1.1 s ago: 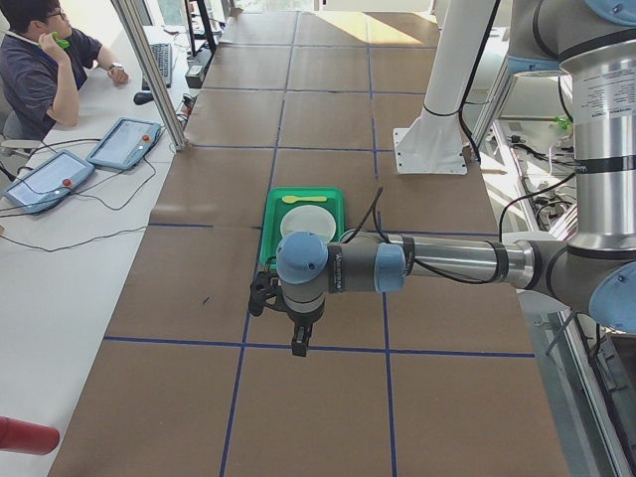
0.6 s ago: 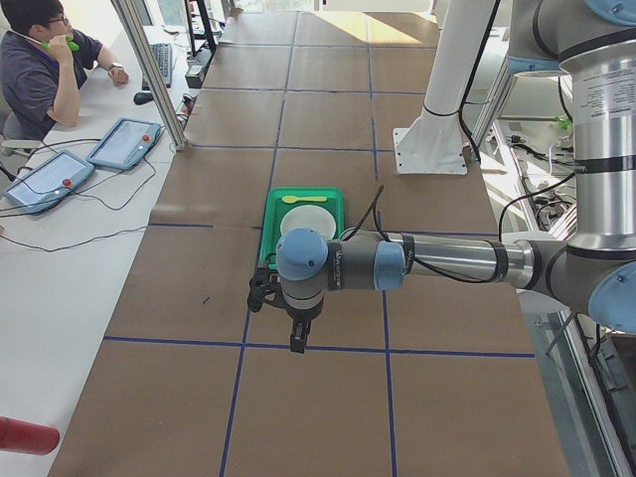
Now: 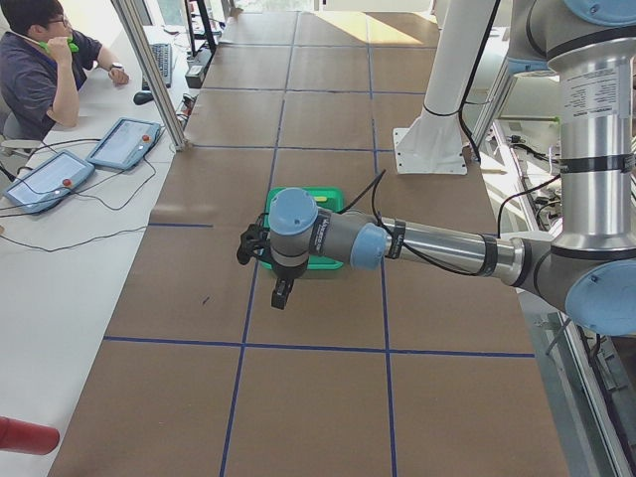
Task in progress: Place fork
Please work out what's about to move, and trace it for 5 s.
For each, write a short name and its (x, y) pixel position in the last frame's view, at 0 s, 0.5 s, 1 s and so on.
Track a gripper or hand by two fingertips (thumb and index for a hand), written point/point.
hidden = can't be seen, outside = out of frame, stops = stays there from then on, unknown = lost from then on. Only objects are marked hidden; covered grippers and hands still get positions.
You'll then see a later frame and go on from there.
robot gripper: (277, 309)/(279, 304) (287, 276)/(288, 271) (296, 242)/(297, 238) (309, 243)/(310, 238) (316, 244)/(316, 238) (318, 244)/(318, 238) (318, 244)/(318, 238) (318, 243)/(318, 238) (317, 243)/(317, 239) stops

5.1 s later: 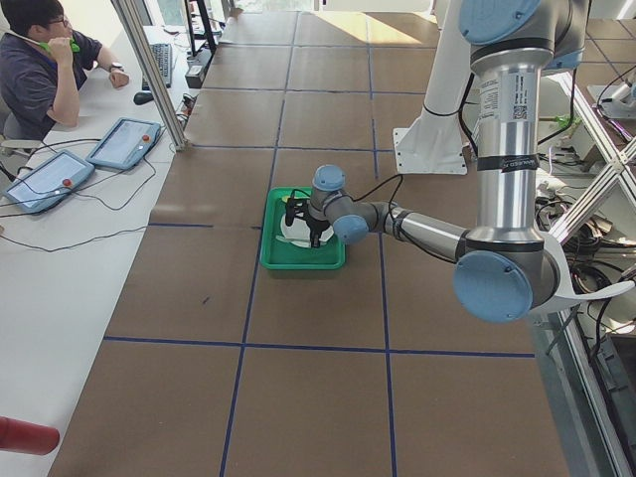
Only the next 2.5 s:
robot gripper: (315, 247)/(315, 243) (314, 259)/(315, 253) (303, 286)/(305, 280) (291, 315)/(292, 310) (290, 340)/(292, 335) (300, 361)/(301, 355)
human hand on the right: (109, 77)/(115, 87) (76, 41)/(74, 34) (72, 37)/(68, 28) (72, 37)/(68, 28) (76, 42)/(73, 35) (84, 50)/(83, 46)

